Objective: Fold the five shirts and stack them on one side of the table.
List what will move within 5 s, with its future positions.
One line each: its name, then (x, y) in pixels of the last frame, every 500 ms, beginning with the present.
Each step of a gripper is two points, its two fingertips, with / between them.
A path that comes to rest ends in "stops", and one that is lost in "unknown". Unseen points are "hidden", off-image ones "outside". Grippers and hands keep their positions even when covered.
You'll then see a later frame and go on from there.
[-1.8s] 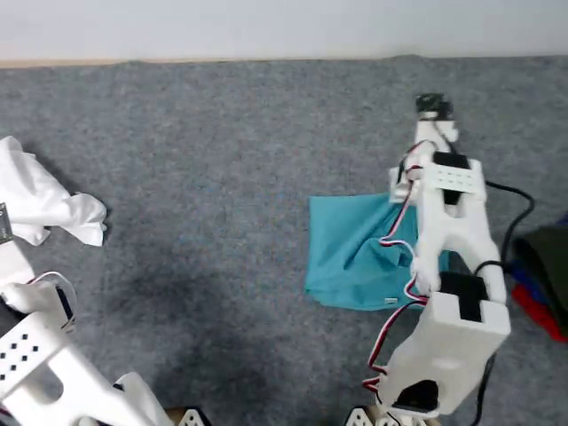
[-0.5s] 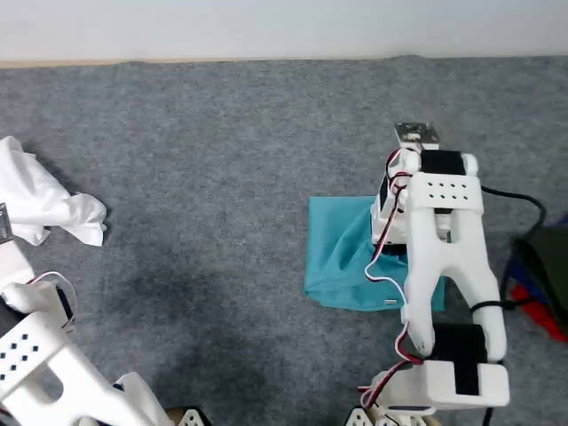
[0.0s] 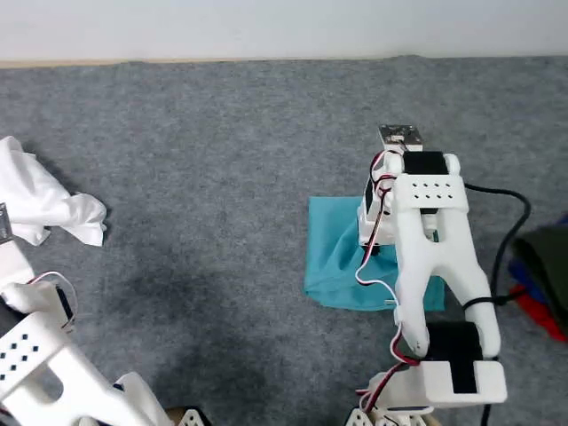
right gripper: (393, 242)/(385, 242) (400, 258)/(392, 257) (430, 265)/(422, 264) (441, 283)/(433, 281) (435, 277)/(427, 276) (406, 262)/(397, 263) (370, 273)/(362, 274) (373, 253)/(365, 255) (416, 232)/(404, 232) (431, 224)/(422, 223) (437, 217)/(427, 216)

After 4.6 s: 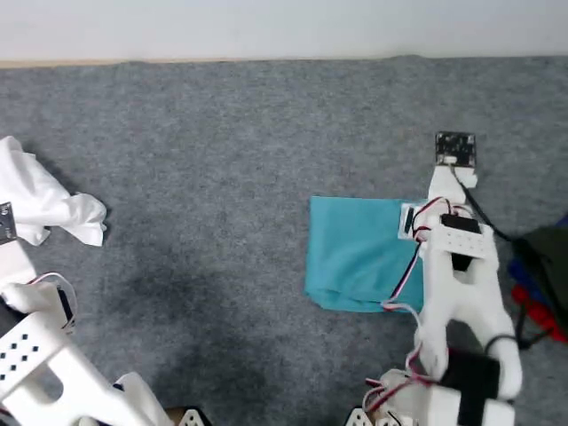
teal shirt: (380, 255) (381, 255) (381, 255) (382, 255) (382, 254) (382, 253) (382, 252) (387, 228) (395, 197) (397, 191) (397, 191)
left gripper: (51, 300)/(59, 297) (58, 296)/(66, 293) (65, 291)/(73, 289) stops
right gripper: (433, 223)/(424, 222) (438, 216)/(428, 214) (443, 209)/(432, 207) (445, 241)/(421, 237) (445, 251)/(422, 243) (441, 249)/(424, 243) (436, 246)/(426, 242) (442, 215)/(434, 214) (429, 171)/(420, 172) (436, 161)/(421, 160) (439, 185)/(416, 174)

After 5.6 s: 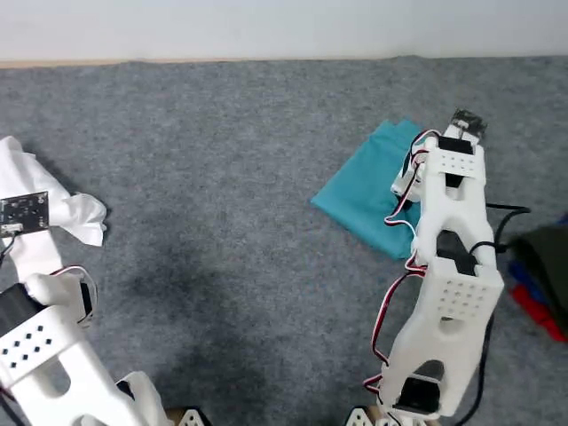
teal shirt: (397, 189) (397, 187) (401, 177) (436, 167) (496, 186) (537, 205) (563, 212) (566, 246) (566, 289) (566, 299) (566, 301)
right gripper: (428, 201)/(404, 188) (423, 195)/(414, 190) (427, 172)/(420, 168) (454, 149)/(447, 144) (508, 159)/(501, 153) (545, 180)/(541, 174) (564, 196)/(563, 189) (566, 237)/(566, 230) outside outside outside

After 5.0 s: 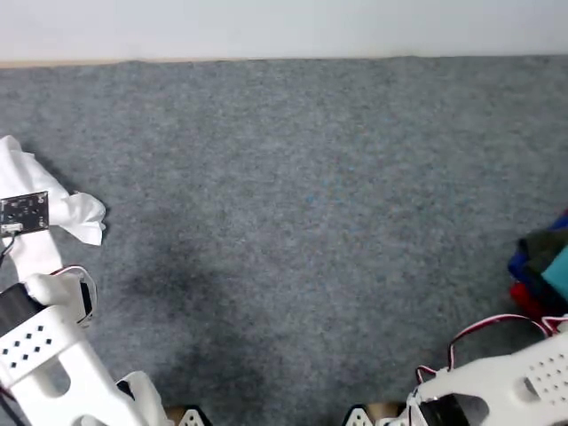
left gripper: (68, 290)/(76, 288) (68, 290)/(76, 288) (68, 290)/(76, 288) (68, 290)/(76, 288) (68, 290)/(76, 288) (100, 280)/(108, 280) (122, 277)/(130, 278) (137, 276)/(145, 277) (135, 272)/(143, 274) (127, 263)/(135, 264) (116, 252)/(124, 253)
right gripper: outside outside outside outside outside (541, 204)/(524, 193) (515, 234)/(499, 226) (480, 271)/(466, 265) (433, 298)/(423, 295) (402, 304)/(393, 302) (398, 302)/(389, 300)

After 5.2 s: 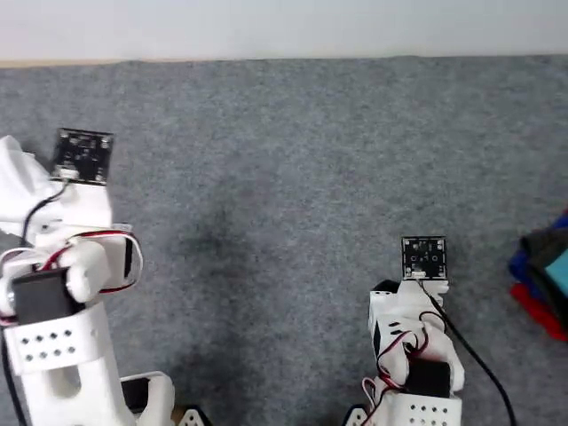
white shirt: (31, 197) (31, 197) (31, 197) (31, 197) (31, 197) (31, 197) (32, 197) (36, 195) (86, 187) (195, 196) (252, 213)
left gripper: (111, 248)/(120, 248) (105, 228)/(115, 229) (98, 208)/(111, 209) (90, 193)/(106, 194) (74, 196)/(101, 195) (50, 202)/(85, 197) (46, 205)/(68, 200) (53, 197)/(62, 195) (110, 171)/(118, 171) (218, 174)/(225, 177) (216, 181)/(231, 184)

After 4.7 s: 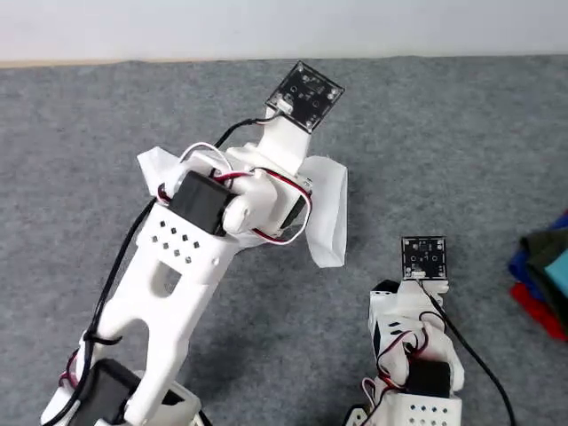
white shirt: (248, 204) (254, 219) (261, 235) (263, 238) (263, 240) (263, 240) (263, 240) (263, 240) (261, 239) (263, 236) (292, 236)
left gripper: (264, 185)/(272, 190) (183, 179)/(204, 180) (101, 173)/(137, 171) (36, 193)/(75, 183) (31, 250)/(65, 235) (44, 295)/(68, 284) (44, 305)/(60, 298) (44, 312)/(54, 310) (46, 313)/(56, 310) (50, 312)/(60, 310) (60, 308)/(70, 306)
right gripper: (396, 302)/(387, 300) (396, 302)/(387, 300) (396, 302)/(387, 300) (380, 299)/(370, 298) (382, 289)/(370, 290) (378, 281)/(360, 289) (357, 284)/(338, 302) (338, 288)/(321, 310) (333, 285)/(325, 296) (352, 248)/(346, 255) (393, 225)/(387, 231)

